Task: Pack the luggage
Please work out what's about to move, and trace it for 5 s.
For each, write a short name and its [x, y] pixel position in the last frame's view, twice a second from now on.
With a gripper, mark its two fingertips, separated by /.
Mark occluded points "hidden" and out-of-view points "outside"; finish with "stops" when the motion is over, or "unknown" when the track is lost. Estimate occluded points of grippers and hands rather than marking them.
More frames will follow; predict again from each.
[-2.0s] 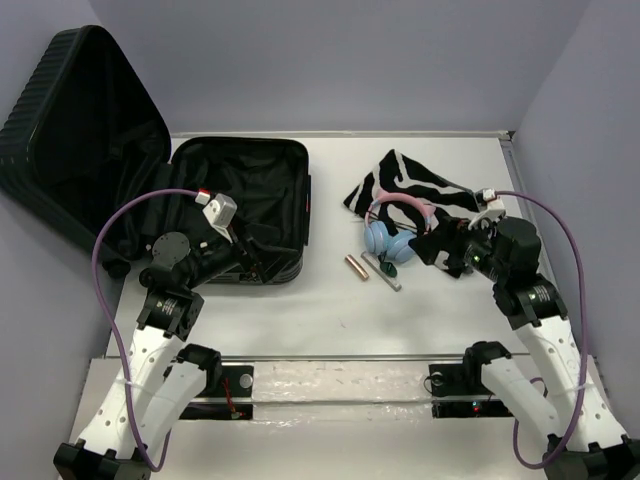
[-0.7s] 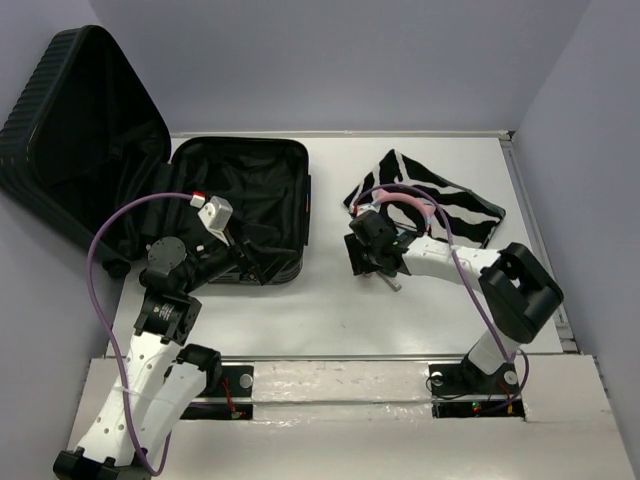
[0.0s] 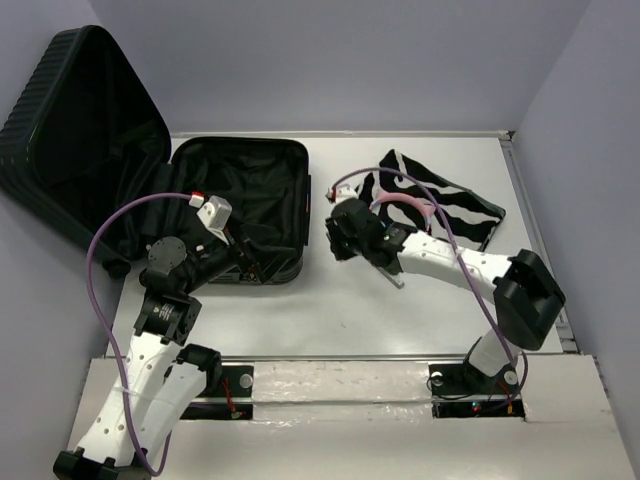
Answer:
pink and blue headphones: [396, 226] [396, 226] [396, 226] [395, 228] [383, 195] [260, 225] [219, 238] stops
robot's left gripper: [275, 227]/[294, 247] [263, 225]/[287, 241] [265, 227]/[288, 243] [265, 227]/[288, 243] [264, 227]/[288, 242] [249, 222]/[276, 232] stops
robot's right gripper: [334, 245]/[339, 243] [315, 217]/[341, 212] [422, 225]/[440, 231] [428, 232]/[429, 232] [422, 197]/[424, 198] [286, 185]/[307, 185] [370, 246]/[386, 245] [382, 259]/[399, 258] [391, 263]/[395, 263] [399, 254]/[402, 254] [396, 261]/[408, 262]

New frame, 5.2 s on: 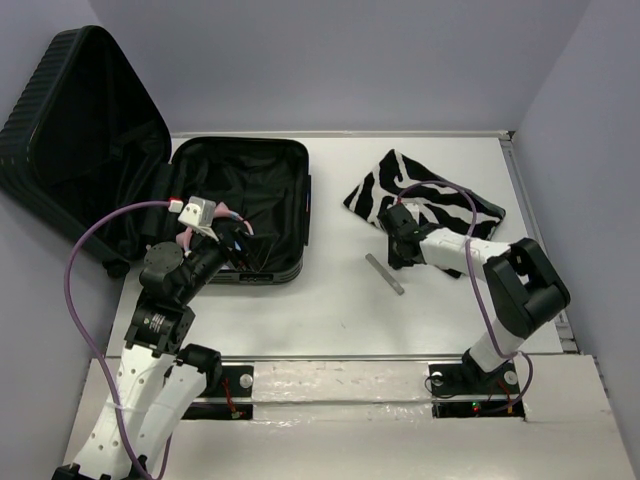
round green puff: [397, 262] hidden [274, 265] [274, 265] [274, 265] [274, 265] [274, 265] hidden hidden hidden hidden
slim silver box: [385, 274] [385, 274] [385, 274] [382, 270] [354, 243] [241, 219] hidden hidden [197, 232] stops
zebra-striped towel: [425, 211] [425, 211] [425, 211] [425, 211] [425, 211] [425, 211] [426, 211] [429, 214] [435, 219] stops
robot's left gripper: [247, 224]/[275, 233] [247, 224]/[275, 233] [244, 223]/[272, 231] [246, 223]/[274, 232] [245, 223]/[273, 232] [237, 222]/[267, 227] [260, 222]/[285, 227] [319, 236]/[347, 243] [344, 220]/[375, 224] [357, 221]/[385, 223] [381, 224]/[385, 224]
robot's right gripper: [400, 260]/[400, 260] [346, 211]/[346, 211] [304, 213]/[328, 210] [370, 276]/[394, 273] [362, 247]/[363, 247] [289, 210]/[312, 207] [374, 217]/[387, 216] [404, 239]/[406, 239] [408, 240]/[433, 244] [432, 228]/[456, 236] [430, 226]/[453, 234]

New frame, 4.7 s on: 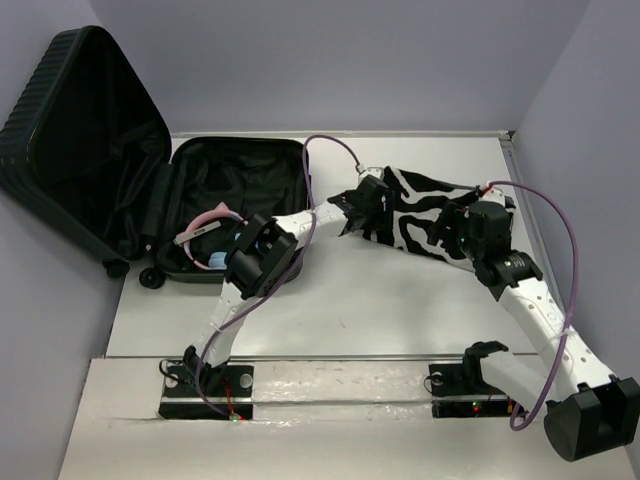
zebra-striped towel: [437, 220] [437, 220] [418, 225] [412, 225] [410, 223] [405, 227] [394, 182] [287, 173] [226, 192] [222, 200] [222, 200]
robot's left gripper: [364, 223]/[390, 224] [382, 225]/[382, 225] [355, 227]/[355, 227] [352, 227]/[352, 227] [351, 225]/[351, 225] [353, 224]/[353, 224] [364, 169]/[364, 169] [208, 107]/[208, 107] [164, 171]/[187, 155] [154, 153]/[186, 137] [83, 260]/[108, 230]
robot's right gripper: [430, 229]/[454, 237] [428, 223]/[456, 233] [461, 222]/[486, 242] [474, 225]/[495, 246] [453, 206]/[465, 222] [441, 226]/[442, 227] [437, 169]/[437, 170] [323, 127]/[324, 128] [251, 201]/[271, 206] [264, 159]/[292, 156] [301, 204]/[320, 198]

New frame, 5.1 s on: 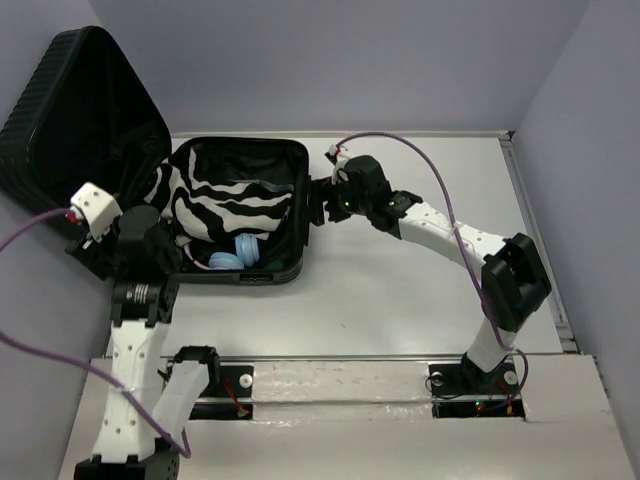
black hard-shell suitcase: [156, 170] [156, 170] [174, 170] [217, 181] [241, 195] [252, 200] [311, 205] [315, 205] [297, 195] [278, 202] [278, 202]
pink and blue headphones: [219, 238] [219, 238] [224, 240] [225, 239] hidden hidden hidden hidden [308, 244] hidden hidden
robot's left gripper: [80, 249]/[106, 221] [64, 221]/[75, 211] [100, 204]/[100, 204] [186, 217]/[188, 217] [255, 223]/[295, 232] [167, 172]/[203, 157] [167, 198]/[188, 185] [215, 217]/[225, 212] [232, 238]/[240, 236] [211, 203]/[239, 198] [202, 139]/[226, 128]
robot's right gripper: [303, 214]/[323, 207] [302, 218]/[322, 211] [310, 214]/[331, 213] [312, 216]/[315, 216] [315, 214]/[318, 214] [327, 221]/[331, 221] [384, 220]/[394, 223] [397, 219]/[397, 219] [361, 179]/[363, 179] [351, 143]/[374, 146] [377, 216]/[377, 216]

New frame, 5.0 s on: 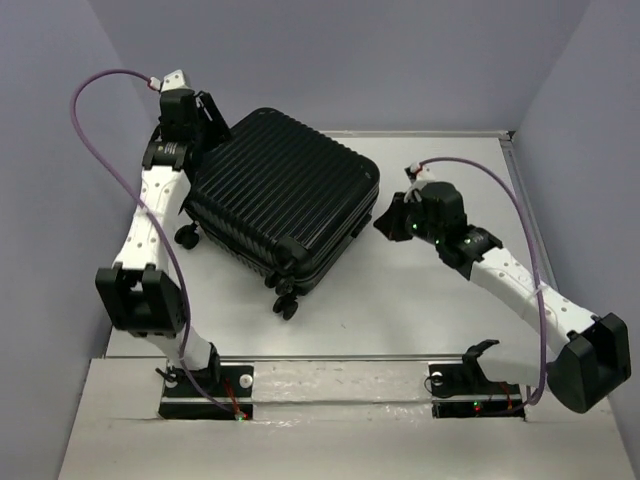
black hard-shell suitcase: [278, 202] [278, 202] [278, 202] [286, 209] [301, 210] [312, 208] [316, 206] [316, 202] [313, 194] stops
robot's left gripper: [200, 139]/[224, 127] [180, 129]/[199, 117] [217, 166]/[217, 166] [217, 204]/[217, 204] [242, 268]/[242, 268] [261, 263]/[261, 263] [271, 266]/[271, 266] [298, 279]/[298, 279] [333, 284]/[333, 284] [336, 287]/[348, 290] [346, 276]/[359, 279]
robot's right gripper: [374, 223]/[374, 223] [371, 269]/[371, 269] [363, 268]/[363, 268] [361, 229]/[361, 229] [345, 148]/[346, 148] [367, 121]/[385, 127] [401, 232]/[401, 232] [403, 212]/[403, 212] [398, 202]/[407, 202] [360, 261]/[369, 256] [352, 260]/[360, 254]

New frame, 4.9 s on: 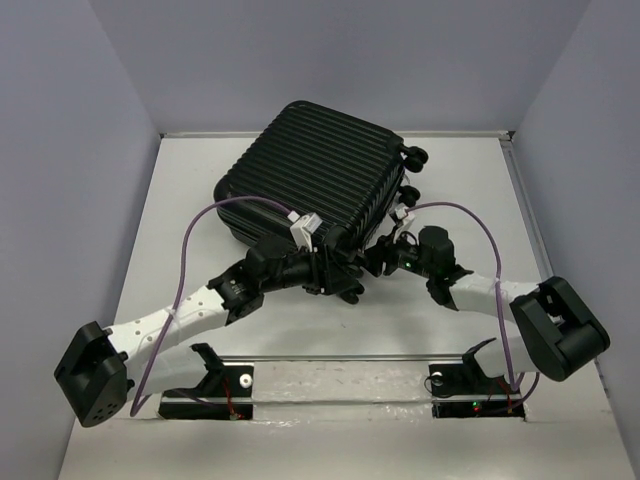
robot's left gripper: [345, 278]/[357, 281] [348, 274]/[360, 276] [351, 270]/[362, 272] [351, 270]/[362, 272] [351, 269]/[363, 271] [352, 268]/[363, 270] [351, 268]/[363, 270] [351, 267]/[362, 269] [350, 266]/[360, 268] [382, 232]/[391, 234] [396, 191]/[408, 194]
robot's right gripper: [353, 259]/[361, 252] [350, 260]/[358, 252] [349, 260]/[361, 248] [351, 254]/[357, 249] [349, 257]/[357, 249] [350, 256]/[359, 248] [347, 255]/[353, 249] [345, 254]/[352, 247] [344, 252]/[345, 252] [338, 273]/[339, 273] [327, 290]/[327, 290]

